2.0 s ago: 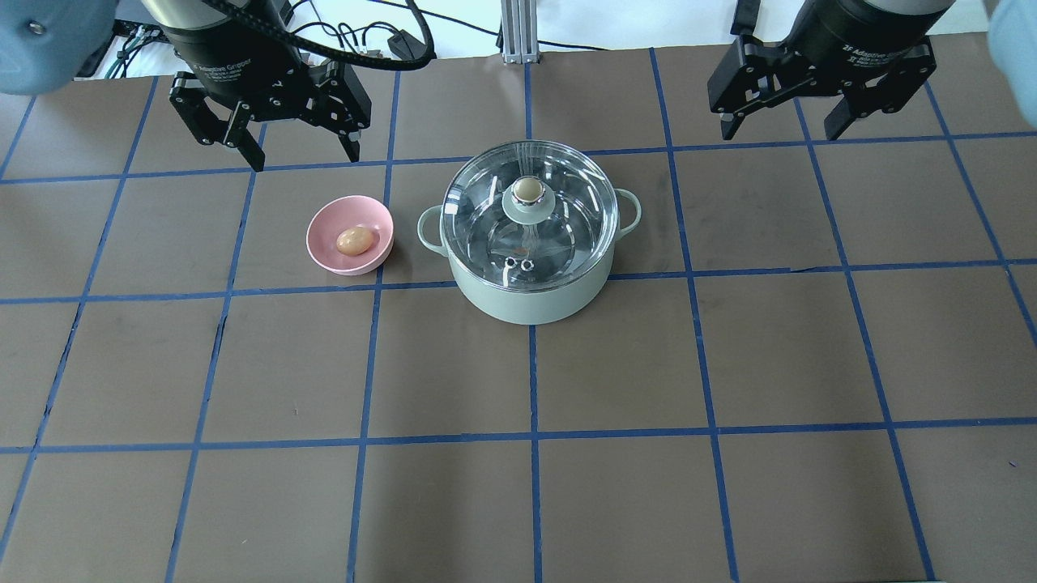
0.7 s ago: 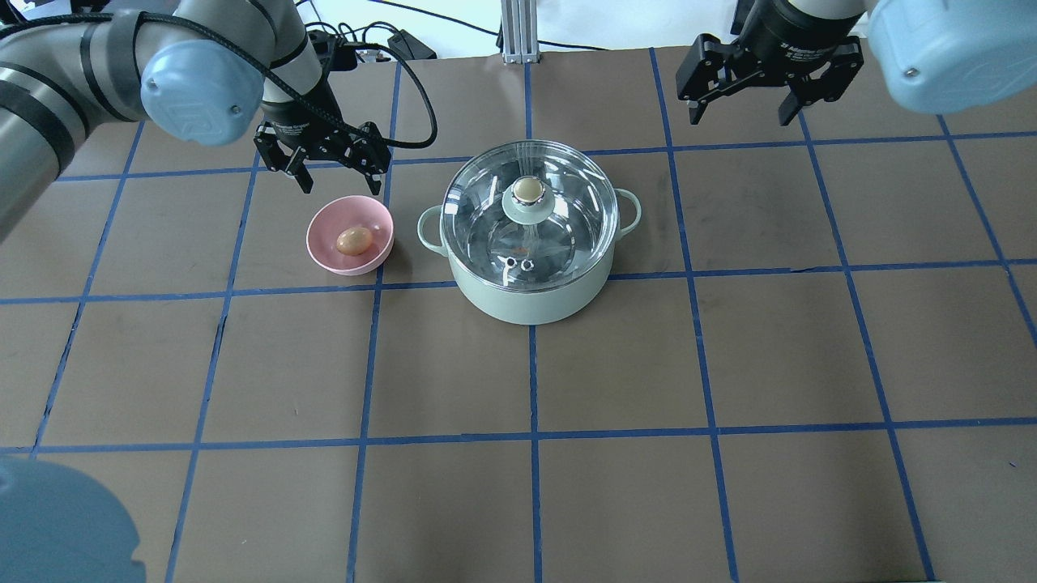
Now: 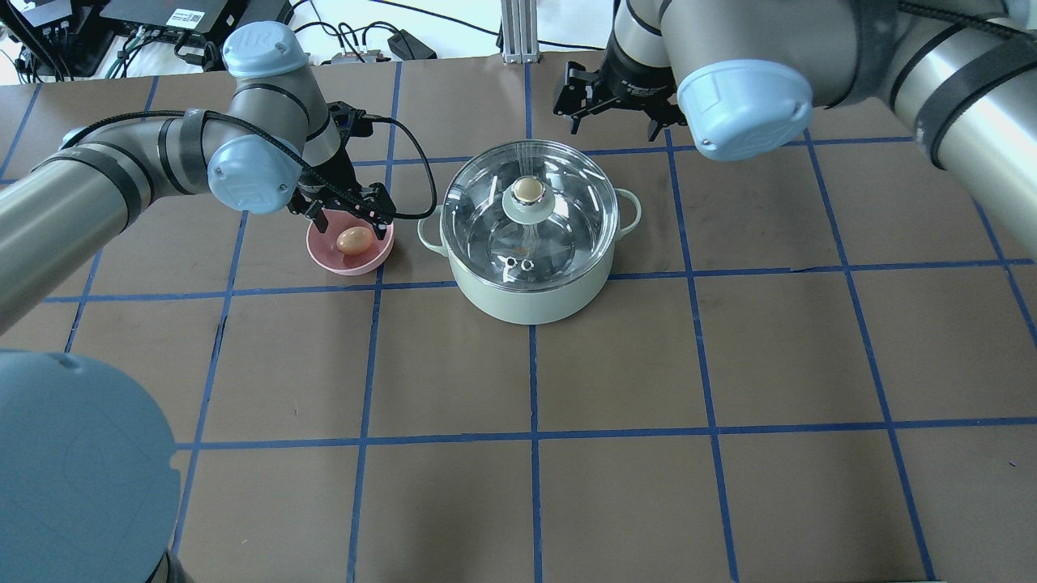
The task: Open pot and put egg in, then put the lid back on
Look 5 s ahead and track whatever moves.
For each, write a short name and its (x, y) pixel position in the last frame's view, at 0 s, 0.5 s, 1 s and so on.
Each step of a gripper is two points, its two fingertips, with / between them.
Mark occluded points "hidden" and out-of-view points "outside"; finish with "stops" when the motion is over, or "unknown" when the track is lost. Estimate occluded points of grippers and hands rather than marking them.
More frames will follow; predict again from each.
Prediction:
brown egg: (355, 240) (354, 240) (354, 241) (353, 241) (352, 241) (352, 241) (354, 241) (357, 240) (412, 221) (466, 203) (503, 207)
glass pot lid with knob: (528, 215) (528, 216) (528, 216) (529, 217) (547, 199) (617, 182) (734, 164) (847, 147) (903, 144) (959, 141) (992, 142)
robot's left gripper: (325, 224)/(379, 230) (328, 232)/(381, 239) (329, 231)/(380, 239) (319, 233)/(370, 241) (323, 239)/(372, 245) (329, 248)/(376, 253) (338, 253)/(373, 257) (347, 251)/(371, 253) (337, 223)/(363, 225) (401, 201)/(431, 200) (506, 215)/(537, 212)
robot's right gripper: (587, 124)/(658, 130) (529, 160)/(595, 170) (511, 182)/(573, 192) (520, 195)/(556, 201) (522, 183)/(558, 188) (601, 147)/(640, 150) (724, 122)/(766, 120) (834, 112)/(880, 106) (916, 96)/(967, 88) (967, 98)/(1020, 89) (982, 101)/(1035, 93)

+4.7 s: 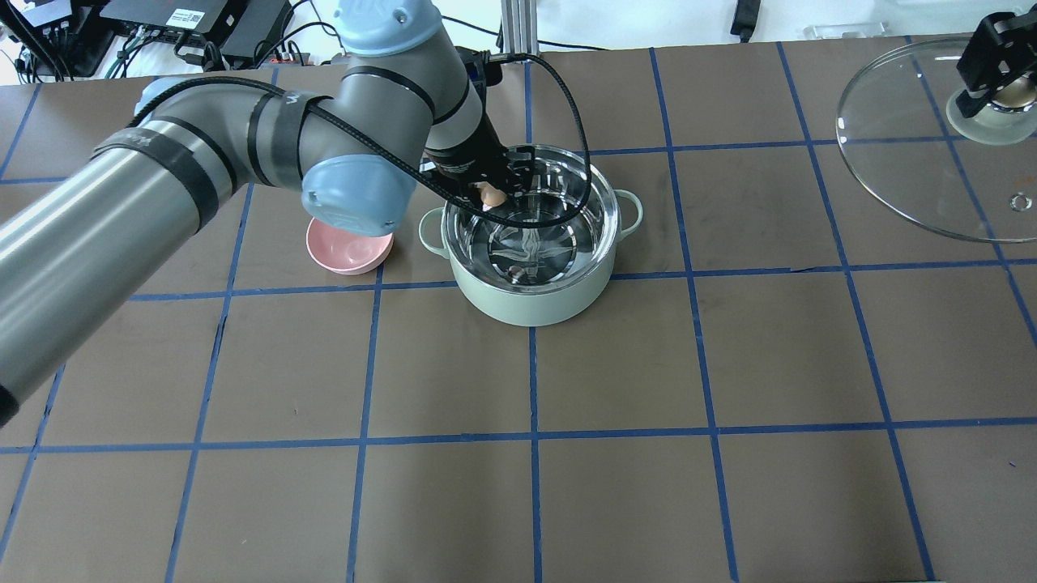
brown egg: (489, 194) (513, 216) (526, 233) stops
glass pot lid with knob: (983, 139) (998, 144) (1003, 147) (1001, 150) (999, 152) (978, 151) (892, 137) (782, 124) (620, 156) (568, 171) (543, 191)
robot's left gripper: (461, 203)/(492, 200) (516, 228)/(545, 226) (513, 241)/(541, 240) (505, 242)/(546, 239) (499, 234)/(557, 228) (479, 219)/(547, 209) (376, 193)/(458, 176) (250, 169)/(332, 160) (214, 164)/(300, 164) stops
robot's right gripper: (977, 101)/(1029, 92) (994, 100)/outside (1001, 106)/outside (998, 107)/outside (995, 109)/outside (983, 109)/(1035, 106) (888, 95)/(937, 96) (719, 89)/(762, 93) (597, 127)/(636, 133) (546, 149)/(583, 157) (528, 161)/(563, 171)

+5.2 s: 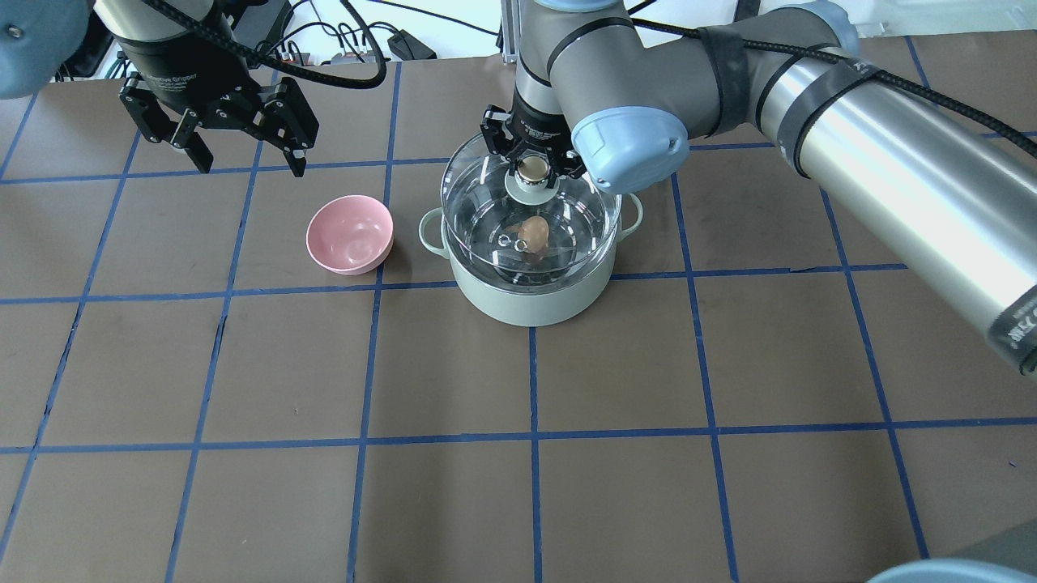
robot's right gripper: (523, 168)/(558, 179) (520, 177)/(554, 188) (522, 184)/(555, 195) (518, 188)/(551, 199) (518, 190)/(551, 201) (519, 190)/(553, 200) (520, 190)/(554, 200) (509, 176)/(572, 195) (569, 143)/(641, 157) (726, 125)/(814, 128) (786, 131)/(883, 122)

